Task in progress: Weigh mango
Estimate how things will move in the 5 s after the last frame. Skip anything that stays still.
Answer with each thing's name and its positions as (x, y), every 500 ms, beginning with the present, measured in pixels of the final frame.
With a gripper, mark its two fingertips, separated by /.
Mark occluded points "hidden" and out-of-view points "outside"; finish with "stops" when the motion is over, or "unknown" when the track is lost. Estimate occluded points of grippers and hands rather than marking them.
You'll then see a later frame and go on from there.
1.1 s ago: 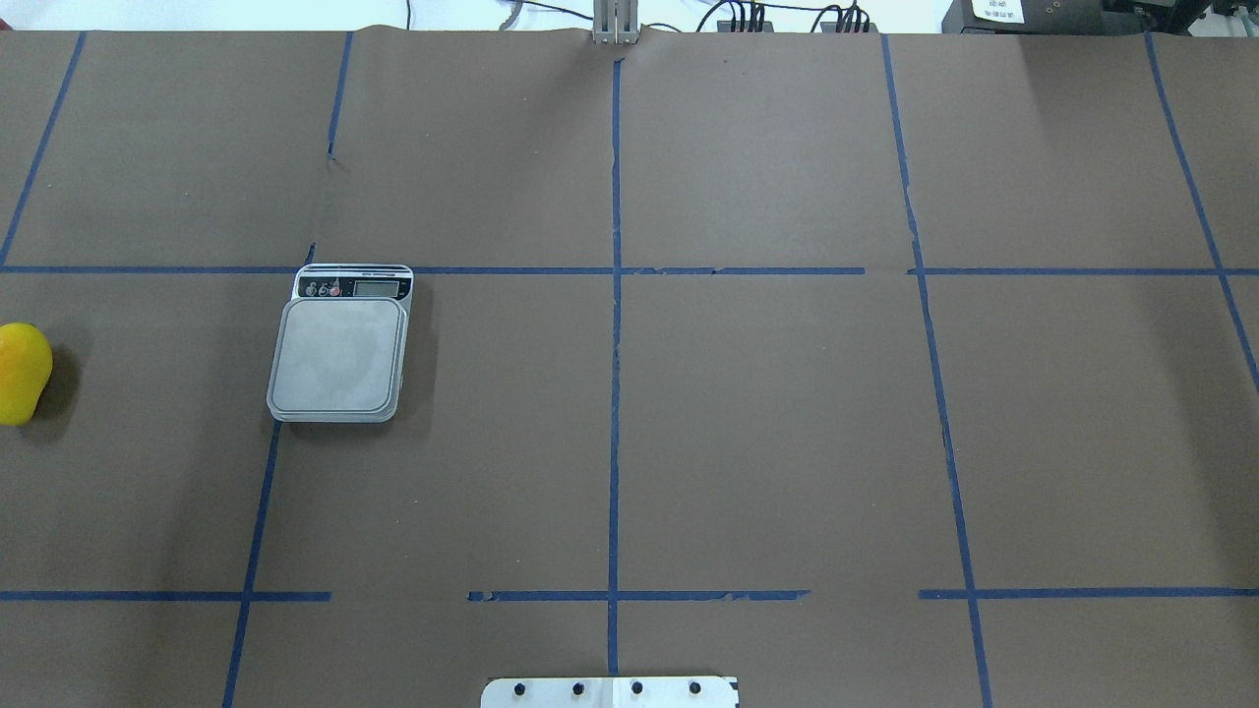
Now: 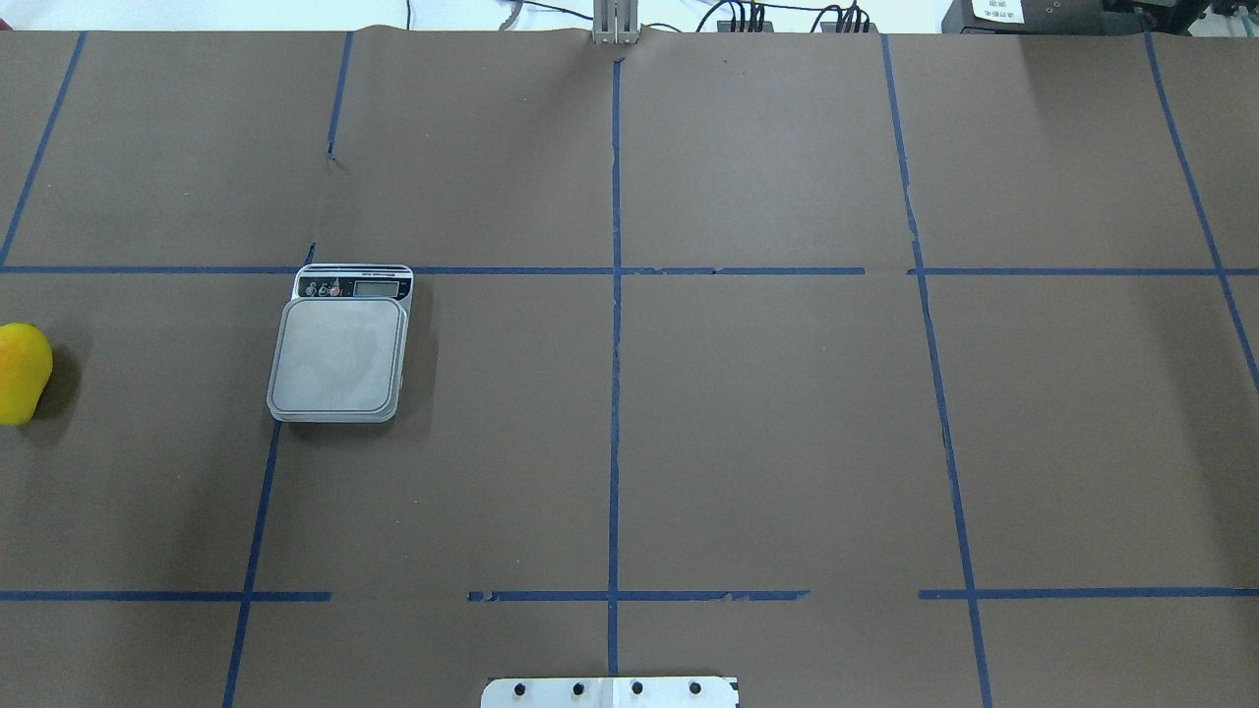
yellow mango: (18, 374) (18, 374) (18, 374) (18, 374) (30, 375) (31, 361) (144, 327) (248, 309) (310, 338) (321, 338) (321, 336)
black robot gripper: outside outside outside outside outside outside outside (217, 296)/(281, 296) (280, 331)/(342, 330) (280, 327)/(352, 321) (154, 245)/(241, 245)

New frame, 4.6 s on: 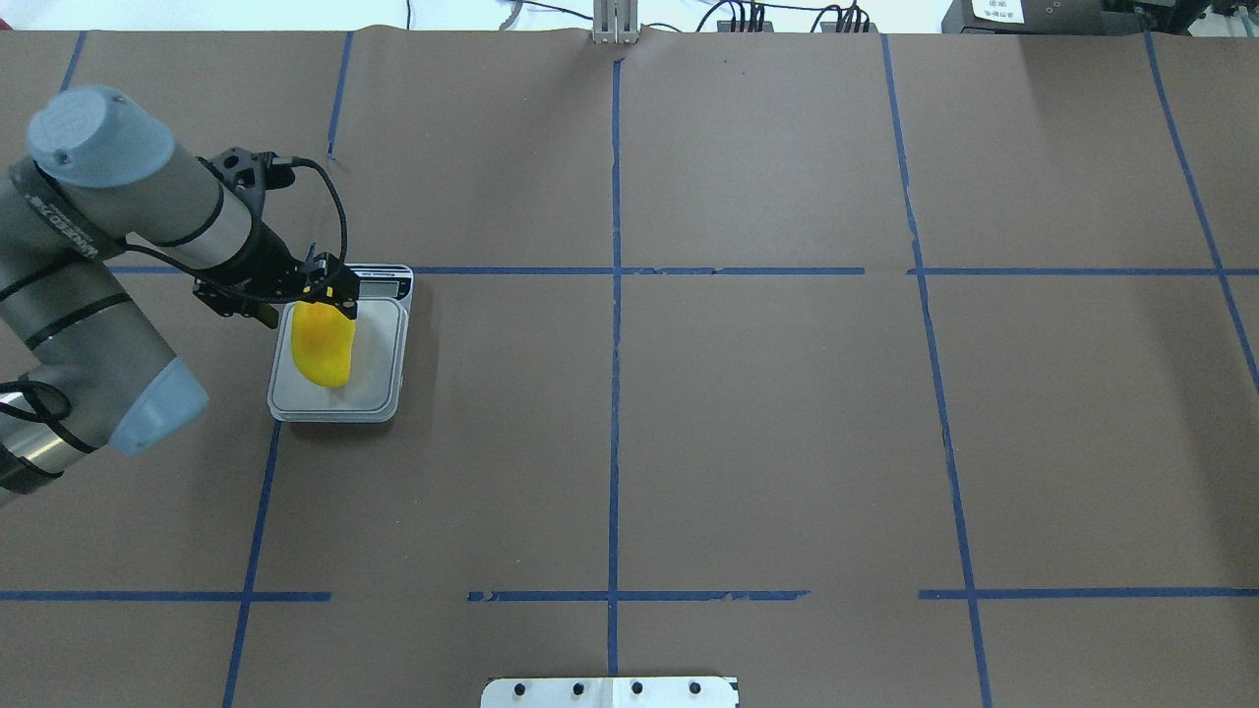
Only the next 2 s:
black robot gripper: (275, 323)/(352, 315) (111, 218)/(202, 220) outside outside outside

